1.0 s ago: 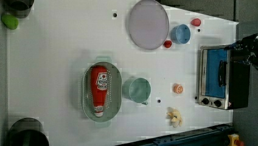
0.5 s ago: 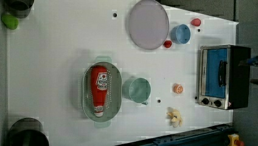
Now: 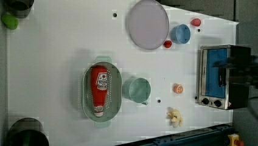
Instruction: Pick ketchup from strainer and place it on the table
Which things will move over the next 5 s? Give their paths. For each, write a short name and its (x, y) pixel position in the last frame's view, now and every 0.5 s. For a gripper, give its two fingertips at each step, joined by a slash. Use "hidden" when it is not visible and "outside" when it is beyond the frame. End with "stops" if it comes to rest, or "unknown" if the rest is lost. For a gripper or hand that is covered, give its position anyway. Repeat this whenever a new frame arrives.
red ketchup bottle: (99, 89) (99, 89) (99, 89) (99, 89) (99, 89) (99, 89) (100, 88) (111, 94) (131, 84) (182, 60) (215, 61)
black robot gripper: (212, 65)/(219, 78) (146, 85)/(151, 85) (126, 89)/(131, 89) (106, 92)/(112, 93) (92, 93)/(104, 94) (91, 85)/(106, 86) (93, 84)/(106, 85) (103, 87)/(116, 89) (122, 76)/(136, 77) (176, 53)/(188, 56) (210, 53)/(222, 58)

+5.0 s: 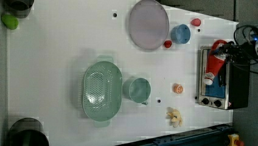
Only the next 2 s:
red ketchup bottle: (216, 61) (202, 67) (178, 77) (170, 75) (166, 73)
black robot gripper: (211, 52)/(223, 57) (198, 61)/(209, 65) (172, 70)/(183, 72) (169, 68)/(178, 69) (168, 66)/(175, 67)

